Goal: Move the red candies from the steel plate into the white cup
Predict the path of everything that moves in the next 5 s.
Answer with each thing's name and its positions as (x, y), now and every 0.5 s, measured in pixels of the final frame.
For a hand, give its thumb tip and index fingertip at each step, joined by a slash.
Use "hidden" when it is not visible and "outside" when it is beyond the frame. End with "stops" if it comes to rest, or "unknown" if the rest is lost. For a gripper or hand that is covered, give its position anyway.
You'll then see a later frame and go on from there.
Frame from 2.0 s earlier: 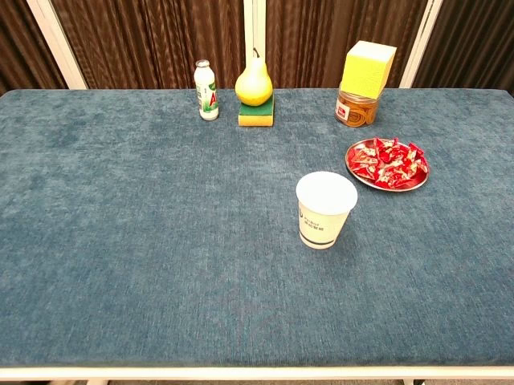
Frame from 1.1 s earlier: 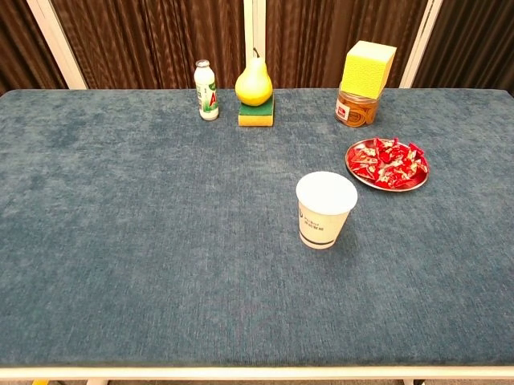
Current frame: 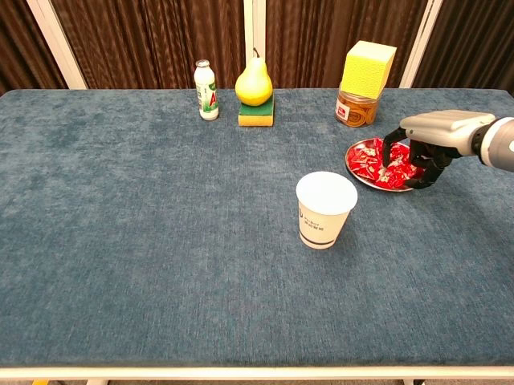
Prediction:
red wrapped candy: (388, 175) (385, 176) (377, 155) (330, 161) (321, 204) (326, 217) stops
red wrapped candy: (365, 170) (364, 170) (365, 171) (365, 171) (365, 171) (365, 171) (365, 171) (365, 171) (364, 170) (365, 162) (360, 126)
right robot hand: (406, 184)/(385, 165) (388, 184)/(378, 174) (383, 160)/(371, 150) (339, 162)/(321, 150) (338, 176)/(314, 160) (377, 156)/(353, 133) (380, 170)/(368, 156) (377, 174)/(368, 163) (370, 176)/(359, 162) (369, 167)/(362, 154) (365, 133)/(355, 118)

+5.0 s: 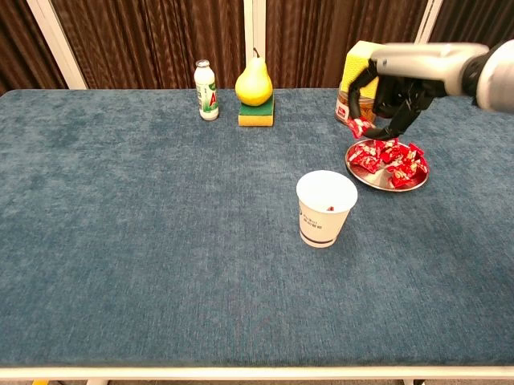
red wrapped candy: (360, 126) (331, 172) (330, 210) hidden hidden hidden hidden hidden hidden hidden hidden
red wrapped candy: (368, 162) (368, 162) hidden (368, 162) (368, 162) (367, 162) (365, 162) (362, 163) (359, 161) (358, 127) (323, 161)
right robot hand: (365, 133)/(355, 118) (340, 173)/(324, 158) (348, 177)/(323, 162) (383, 148)/(363, 132) (382, 163)/(369, 148) (380, 168)/(369, 151) (373, 169)/(364, 152) (369, 167)/(362, 152) (364, 168)/(358, 151) (365, 135)/(355, 117) (331, 170)/(316, 150)

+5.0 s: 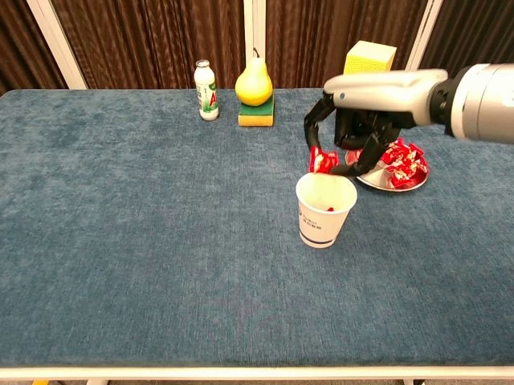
red wrapped candy: (323, 161) (312, 203) stops
red wrapped candy: (400, 176) (400, 176) (400, 176) (400, 176) (396, 174) (391, 172) (389, 172) (387, 161) (345, 143) (323, 177) (326, 204)
right robot hand: (331, 170)/(316, 150) (326, 184)/(305, 173) (381, 130)/(361, 115) (427, 170)/(410, 155) (410, 178)/(394, 163) (401, 179)/(385, 162) (392, 180)/(381, 163) (388, 168)/(379, 152) (350, 152)/(337, 134) (325, 182)/(310, 168) (339, 176)/(313, 157)

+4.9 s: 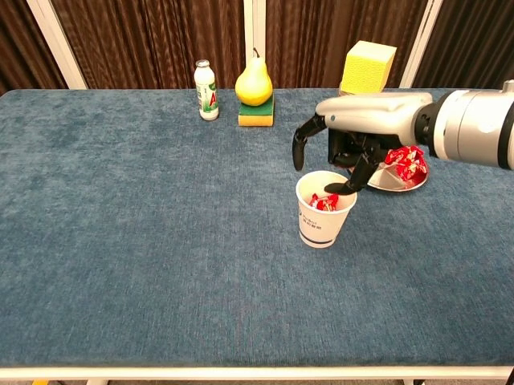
red wrapped candy: hidden (368, 151) (368, 151) (368, 153) (368, 157) (364, 161) (361, 162) (362, 154) (342, 144) (323, 170) (319, 191)
right robot hand: (325, 188)/(298, 169) (394, 127)/(373, 108) (384, 152)/(373, 139) (381, 159)/(372, 144) (380, 162)/(373, 150) (375, 164)/(368, 153) (368, 168)/(361, 154) (366, 162)/(359, 148) (347, 151)/(335, 135) (329, 175)/(315, 161) (339, 164)/(315, 149)

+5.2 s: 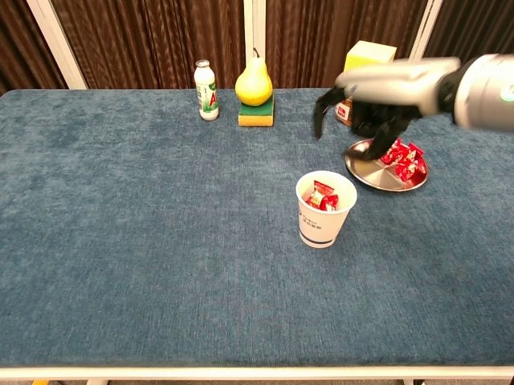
red wrapped candy: (410, 169) (409, 169) (407, 169) (408, 169) (404, 168) (390, 153) (331, 157) (323, 194) (322, 204) stops
red wrapped candy: (387, 148) (387, 148) (387, 148) (387, 148) (385, 148) (385, 148) (385, 148) hidden (385, 148) (383, 148) (375, 148)
right robot hand: (346, 153)/(317, 137) (412, 139)/(394, 126) (416, 168)/(400, 155) (415, 174)/(402, 161) (408, 174)/(399, 161) (394, 157)/(386, 145) (336, 164)/(323, 149) (327, 185)/(307, 174) (382, 141)/(360, 125) (421, 143)/(407, 131) (399, 158)/(387, 147)

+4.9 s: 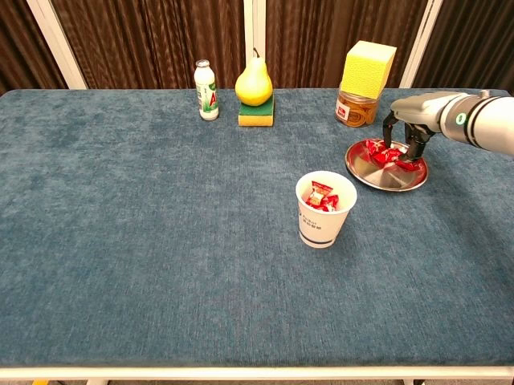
red wrapped candy: (387, 157) (386, 158) (390, 160) (373, 139) (328, 159) (324, 185) (318, 198) stops
red wrapped candy: (410, 157) (410, 157) (410, 157) (410, 157) (410, 157) (410, 157) (410, 157) (410, 157) (405, 158) (385, 162) (380, 165)
right robot hand: (400, 158)/(388, 147) (394, 161)/(383, 152) (396, 163)/(388, 152) (377, 142)/(369, 132) (337, 164)/(322, 152) (337, 179)/(319, 168) (370, 150)/(347, 135) (428, 140)/(414, 129) (427, 159)/(415, 149) (403, 166)/(392, 156) (392, 162)/(381, 148)

